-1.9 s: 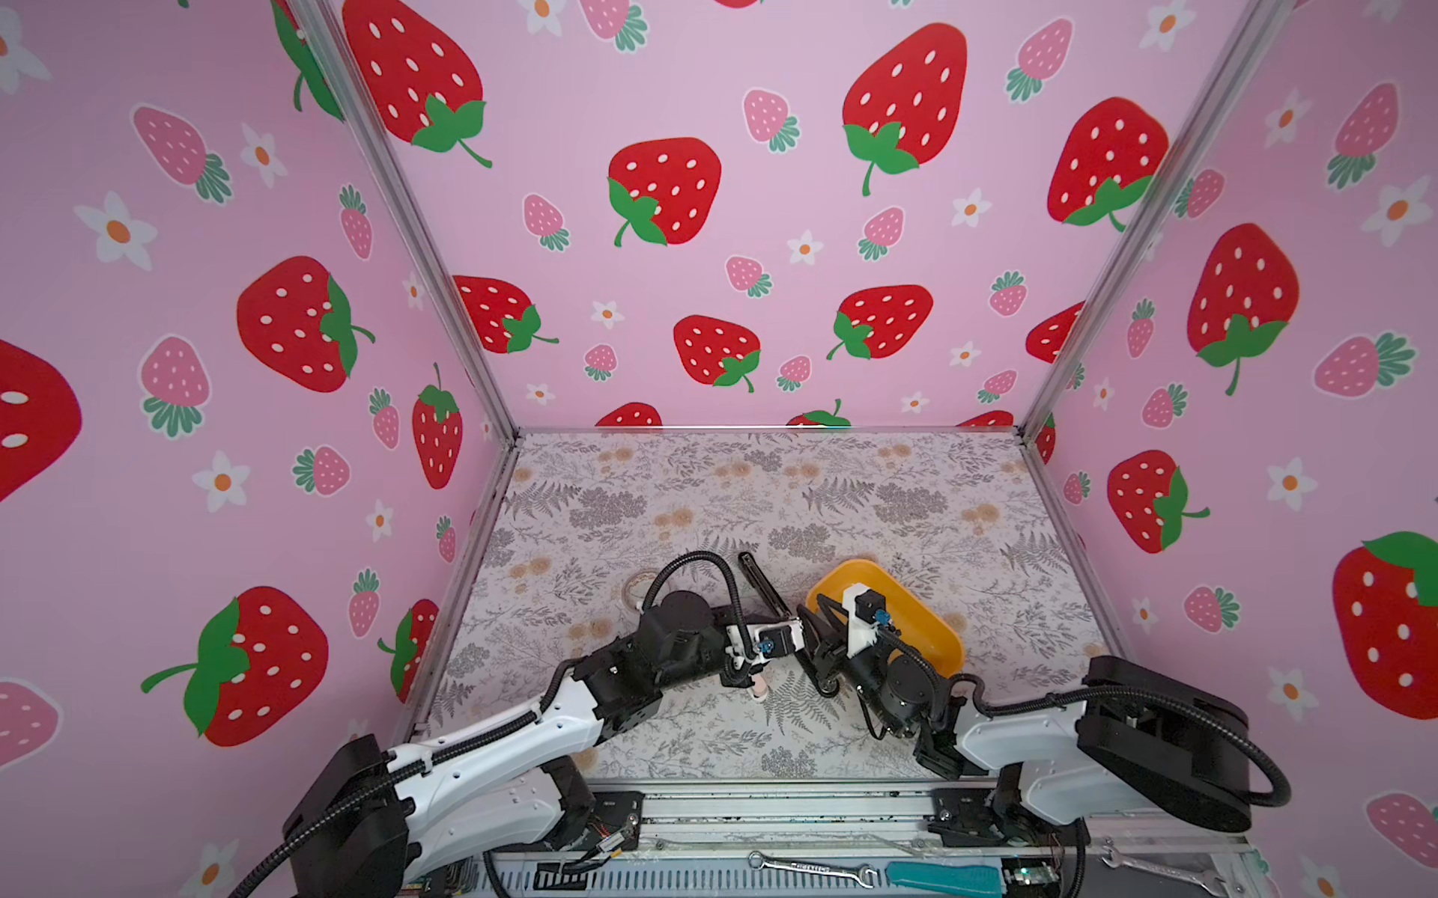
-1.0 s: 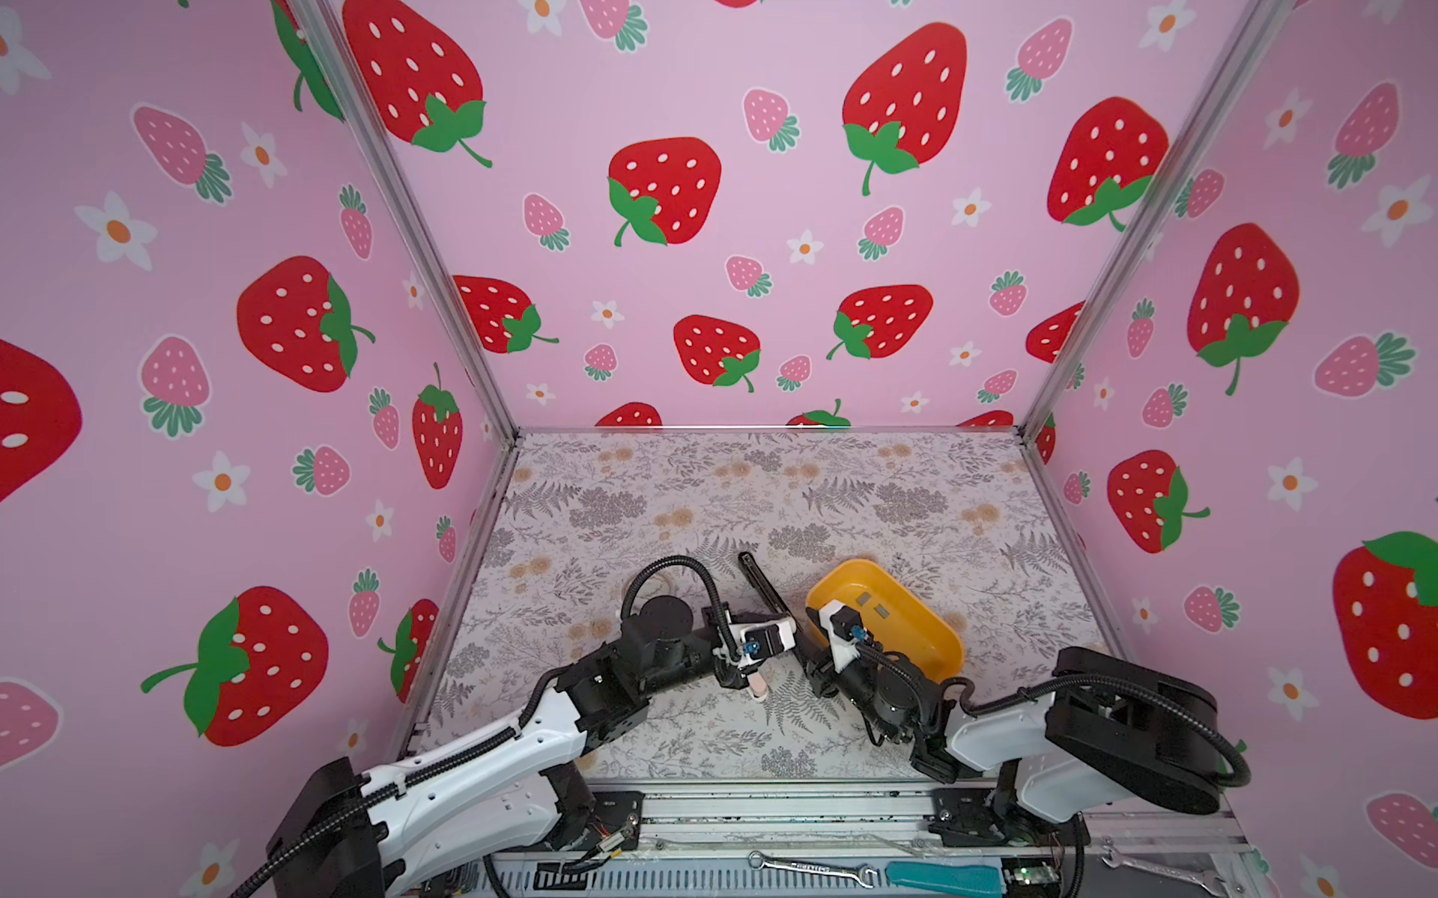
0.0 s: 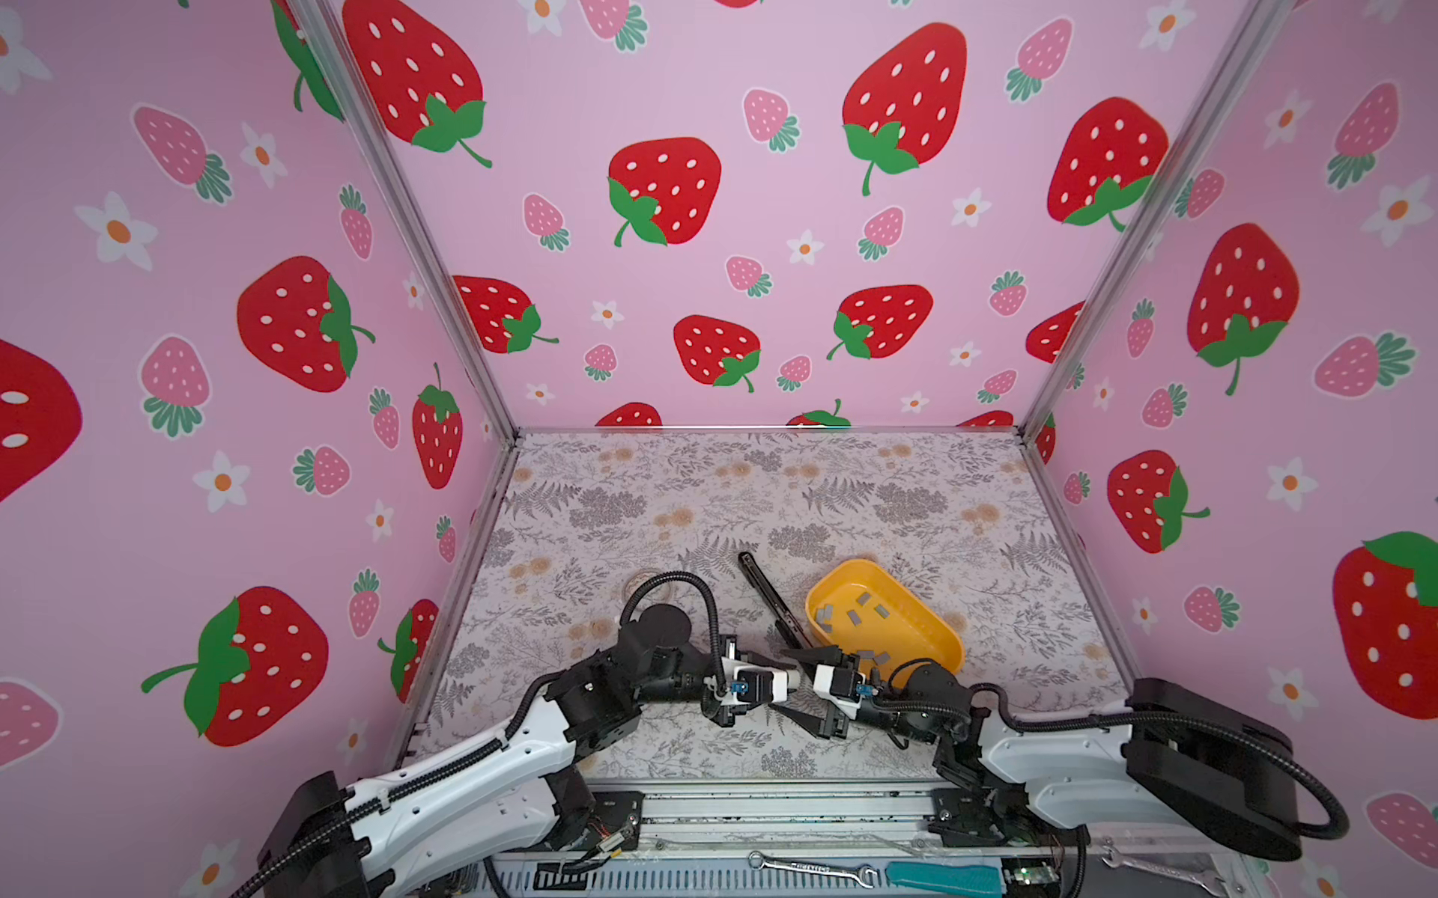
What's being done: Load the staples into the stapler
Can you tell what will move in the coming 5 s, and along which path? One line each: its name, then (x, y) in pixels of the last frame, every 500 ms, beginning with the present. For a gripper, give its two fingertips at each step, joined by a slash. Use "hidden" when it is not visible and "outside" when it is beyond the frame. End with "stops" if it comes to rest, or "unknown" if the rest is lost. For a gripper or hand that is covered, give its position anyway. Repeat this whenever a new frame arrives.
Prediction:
left gripper: (777, 665)/(771, 696) (768, 636)/(775, 689) (759, 607)/(779, 682) (723, 577)/(762, 617) (677, 565)/(728, 571) (670, 569)/(720, 572) (675, 576)/(724, 584) (682, 581)/(728, 610) (694, 589)/(733, 636) (728, 606)/(748, 662) (745, 651)/(744, 687)
right gripper: (773, 705)/(789, 653) (777, 696)/(795, 654) (781, 687)/(801, 655) (778, 683)/(800, 654) (761, 684)/(784, 651) (772, 668)/(786, 638) (770, 661)/(781, 632) (765, 656)/(778, 629) (779, 641)/(792, 623) (865, 588)/(876, 606) (886, 584)/(895, 604)

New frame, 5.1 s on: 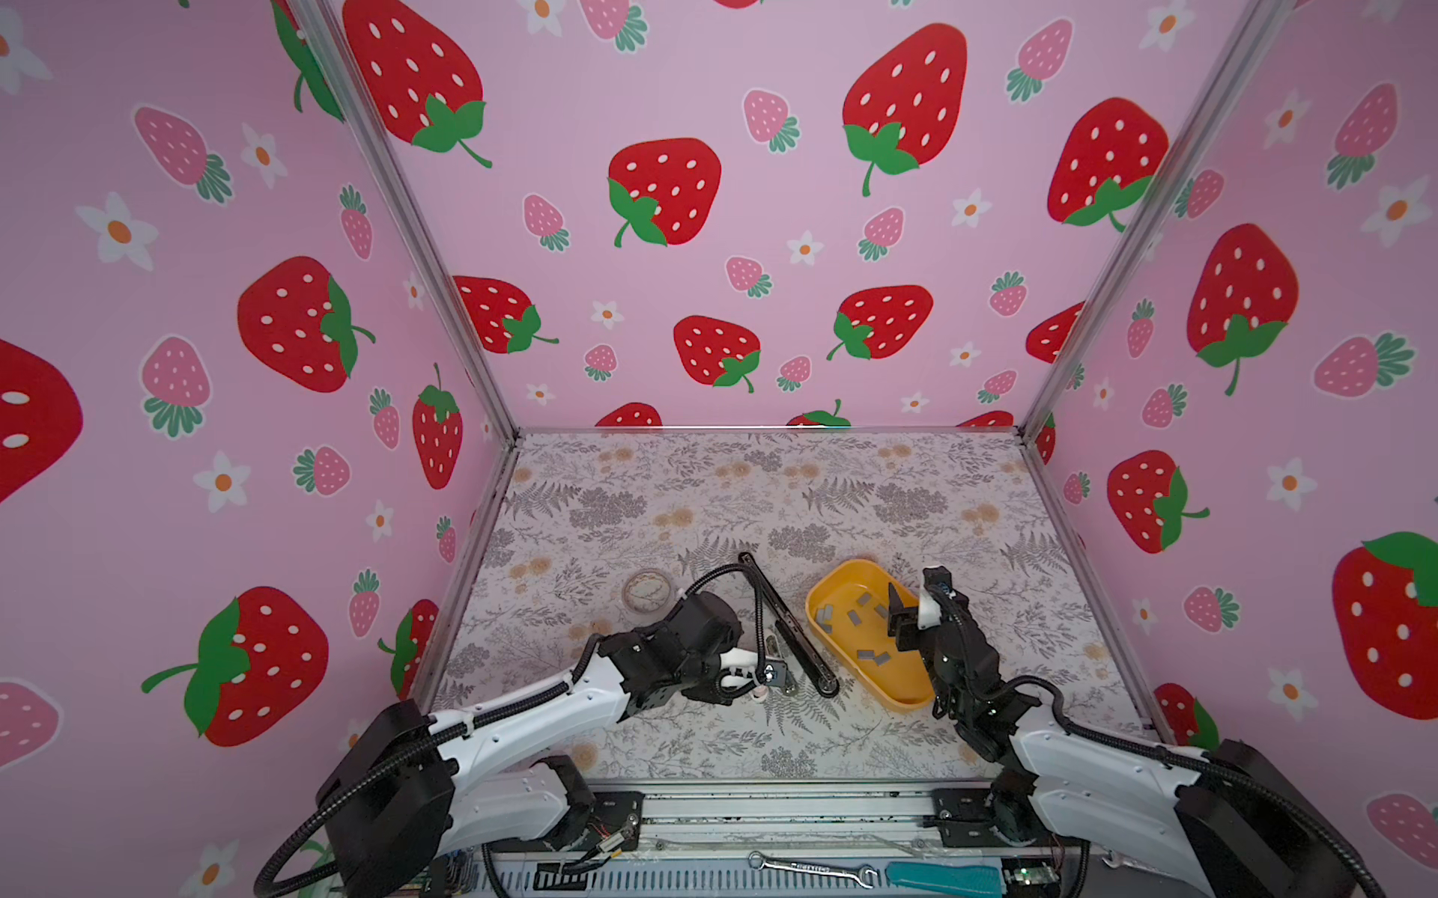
left gripper: (748, 660)/(744, 691) (753, 669)/(739, 703) (755, 676)/(735, 716) (755, 678)/(735, 718) (754, 678)/(737, 714) (752, 678)/(736, 704) (752, 673)/(737, 697) (760, 632)/(758, 657) (753, 626)/(754, 651) (757, 629)/(760, 651) (762, 629)/(766, 651)
right gripper: (890, 584)/(899, 604) (885, 584)/(894, 604) (881, 584)/(892, 604) (878, 584)/(889, 603) (876, 584)/(887, 602) (874, 584)/(885, 602) (874, 584)/(885, 602) (874, 584)/(885, 602) (870, 584)/(882, 602) (816, 625)/(831, 616) (774, 650)/(791, 623)

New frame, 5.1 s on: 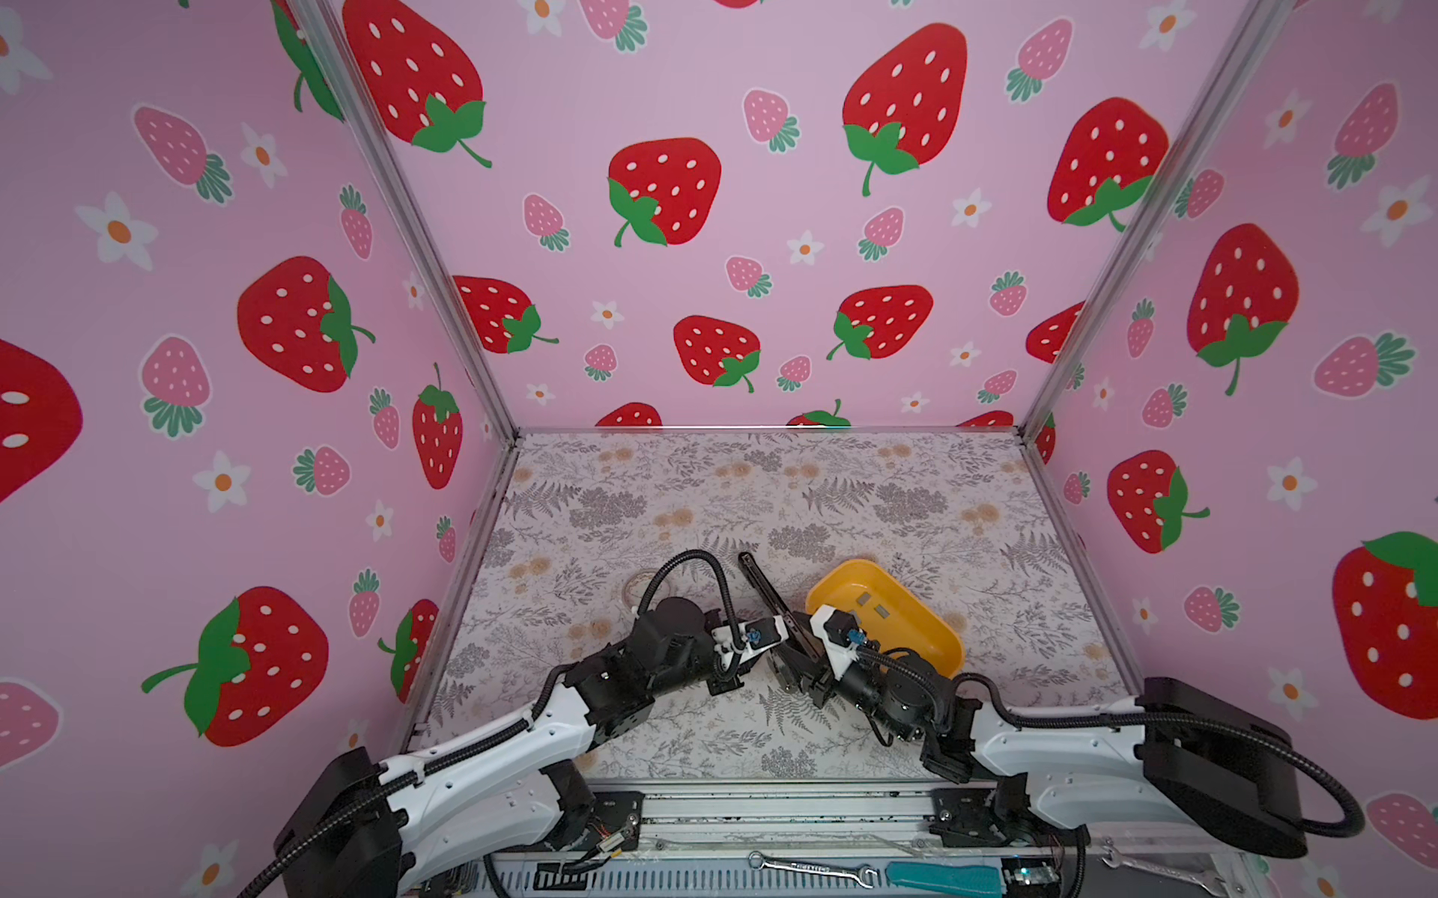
small pink stapler: hidden (768, 635) (764, 638) (762, 641) (762, 648) (759, 647) (756, 641) (762, 655) (768, 667) (768, 662) (765, 653)
left gripper: (762, 629)/(766, 651) (757, 626)/(762, 649) (750, 626)/(755, 651) (751, 631)/(754, 656) (752, 639)/(753, 665) (751, 637)/(753, 662) (749, 630)/(753, 652) (758, 643)/(759, 666) (764, 658)/(764, 682) (758, 635)/(766, 673) (707, 584)/(740, 626)
right gripper: (773, 649)/(791, 622) (771, 647)/(789, 622) (766, 644)/(784, 622) (765, 644)/(775, 619) (766, 647)/(767, 618) (767, 646)/(772, 618) (769, 645)/(788, 620) (766, 674)/(795, 631) (753, 694)/(777, 649) (756, 682)/(780, 646) (759, 665)/(780, 643)

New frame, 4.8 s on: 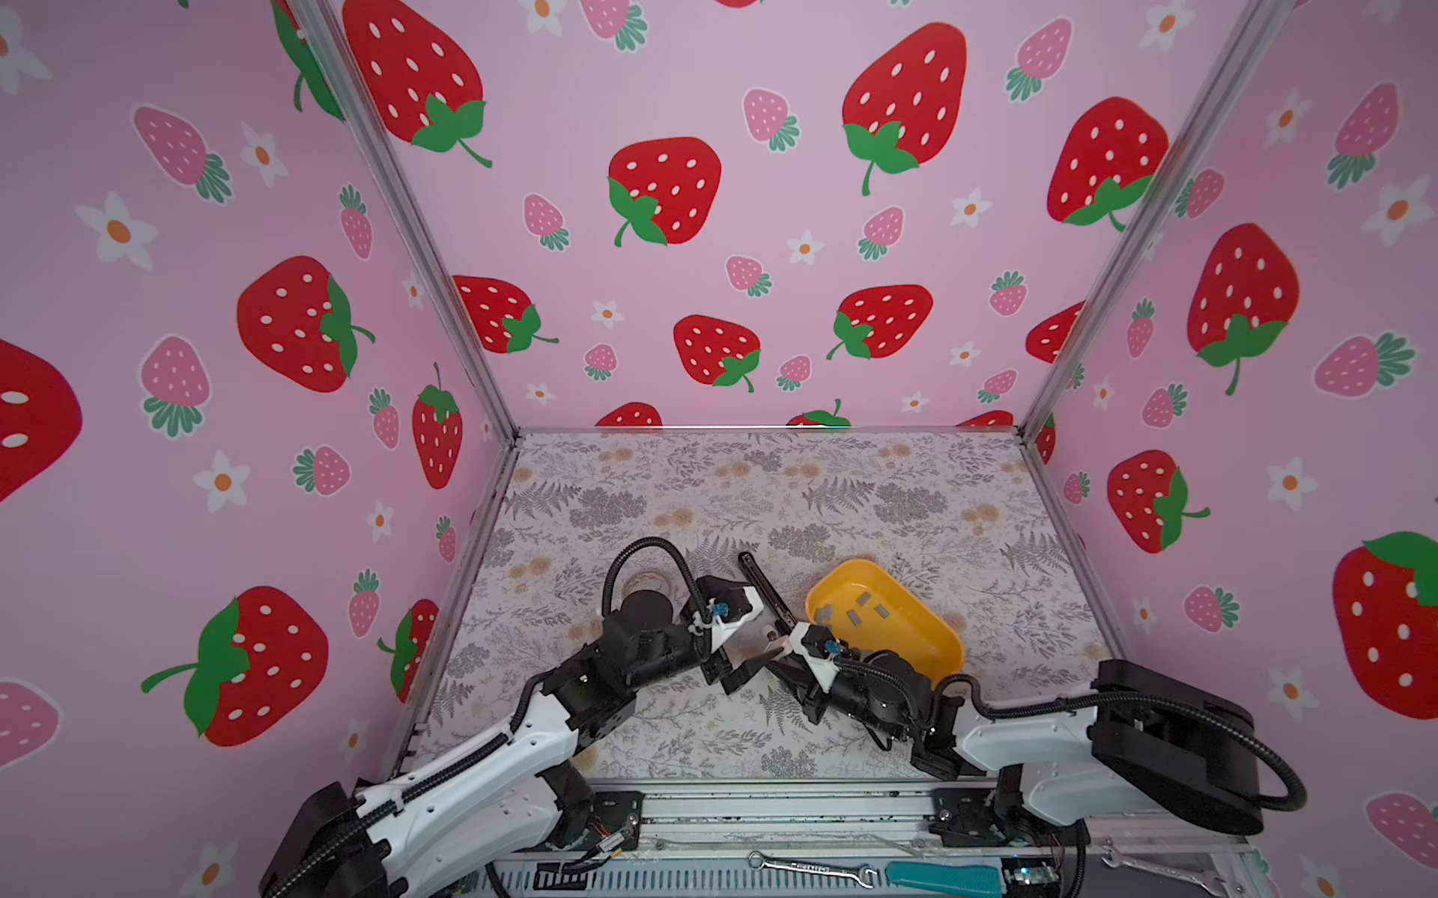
small pink stapler: (766, 651) (762, 658) hidden hidden hidden hidden (735, 638) (736, 640) (741, 651) stops
left gripper: (746, 590)/(771, 656) (629, 570)/(679, 568) (611, 593)/(658, 593) (617, 599)/(660, 599) (622, 597)/(665, 597) stops
right gripper: (764, 662)/(784, 640) (750, 669)/(773, 649) (737, 676)/(759, 653) (737, 674)/(758, 649) (728, 660)/(748, 638) (726, 660)/(746, 635) (750, 637)/(770, 620) (785, 618)/(804, 608) (766, 636)/(781, 623) (830, 620)/(844, 616) (855, 616)/(868, 616)

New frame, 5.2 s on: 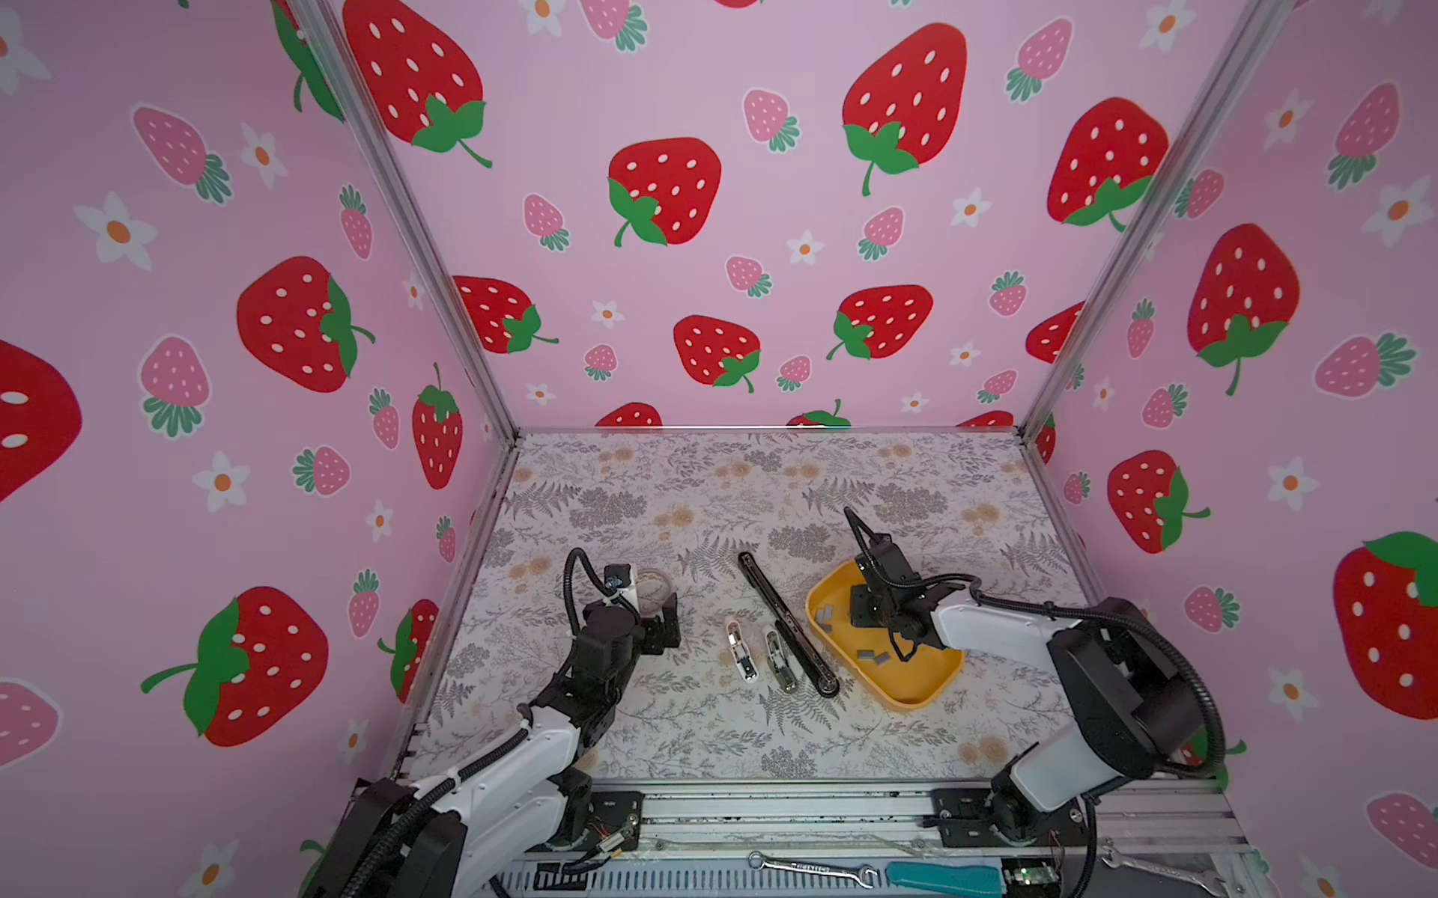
right gripper: (854, 617)/(867, 617) (845, 611)/(858, 611) (843, 606)/(856, 606) (843, 606)/(854, 606) (843, 608)/(852, 608) (845, 620)/(854, 620) (823, 639)/(832, 637) (786, 660)/(795, 656) (811, 671)/(820, 667) stops

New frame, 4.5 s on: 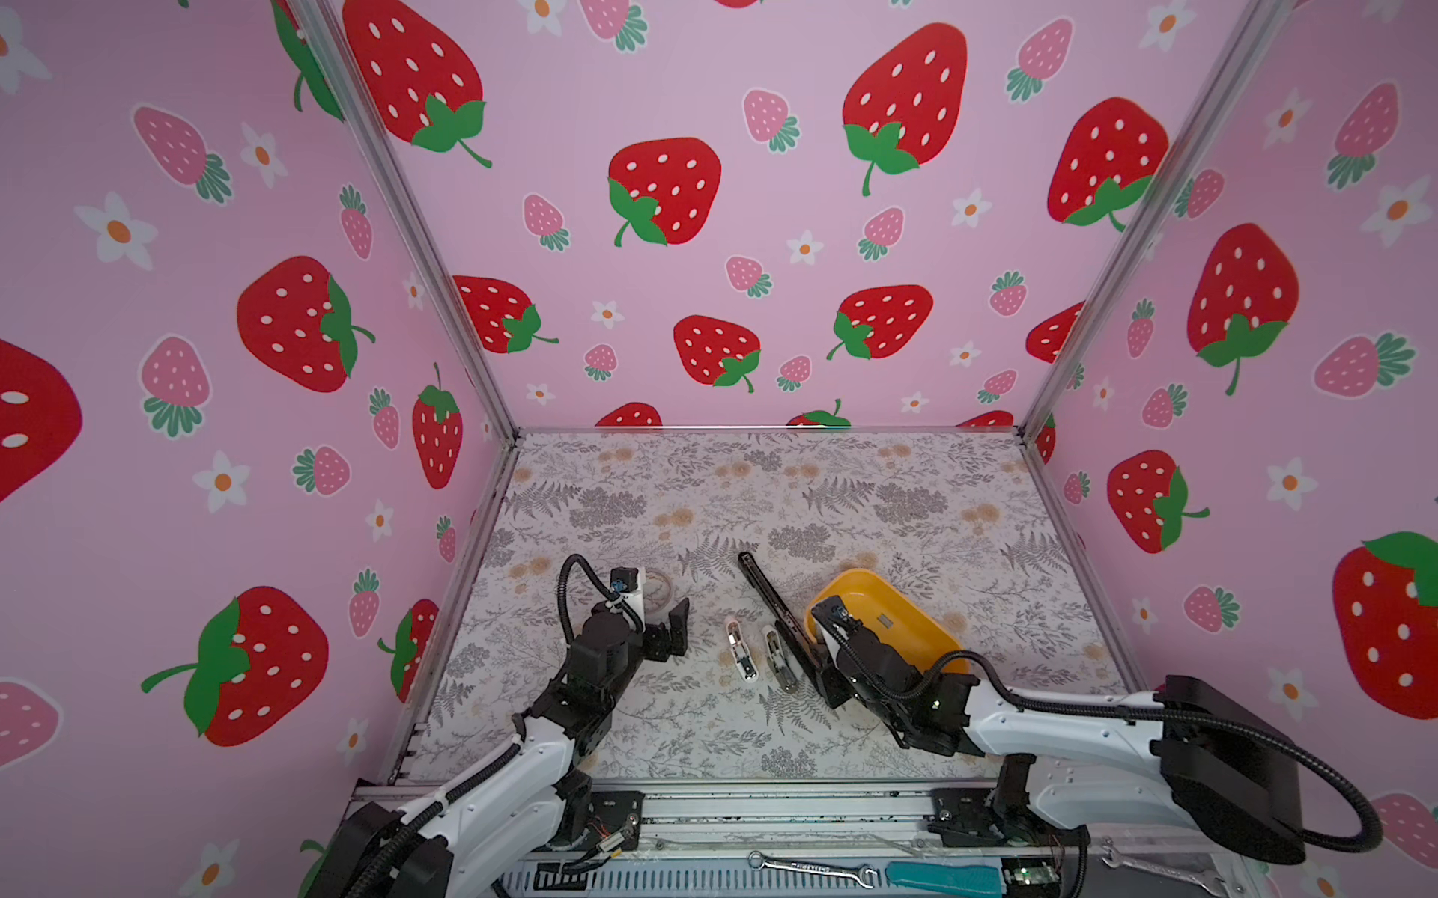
yellow tray of staples: (890, 644) (896, 649) (901, 653) (907, 654) (924, 656) stops
right gripper: (818, 673)/(827, 669) (819, 672)/(828, 668) (819, 671)/(828, 666) (819, 663)/(828, 658) (839, 639)/(848, 634) (827, 647)/(836, 642) (817, 656)/(826, 651) stops

